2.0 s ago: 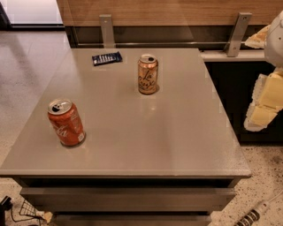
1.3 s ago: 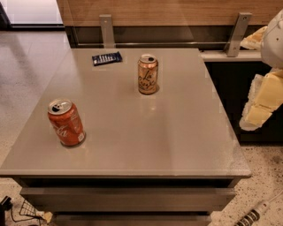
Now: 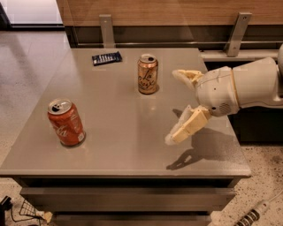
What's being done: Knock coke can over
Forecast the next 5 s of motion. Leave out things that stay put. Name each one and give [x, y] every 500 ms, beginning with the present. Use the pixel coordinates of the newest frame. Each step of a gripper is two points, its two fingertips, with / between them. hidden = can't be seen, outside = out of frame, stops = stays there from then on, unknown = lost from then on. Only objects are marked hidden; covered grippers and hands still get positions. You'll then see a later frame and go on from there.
robot gripper: [168, 141]/[173, 73] [155, 141]/[166, 72] [142, 141]/[158, 72] [128, 147]/[149, 81] [108, 150]/[131, 87] [89, 151]/[114, 88] [73, 150]/[100, 90] [60, 145]/[86, 92] [56, 135]/[73, 99] [57, 129]/[67, 104] [55, 129]/[65, 104]

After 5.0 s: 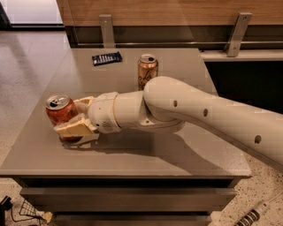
red coke can: [65, 118] [63, 116] [59, 109] [61, 103] [64, 101] [72, 107] [83, 115] [91, 126] [92, 130] stops
robot gripper: [55, 129]/[65, 104] [54, 128]/[64, 103] [51, 123]/[61, 98] [53, 117]/[63, 93] [56, 117]/[65, 92] [66, 122]/[73, 98] [78, 132]/[83, 107] [87, 141]/[91, 116] [89, 146]/[93, 121] [91, 151]/[94, 122] [89, 156]/[95, 115]

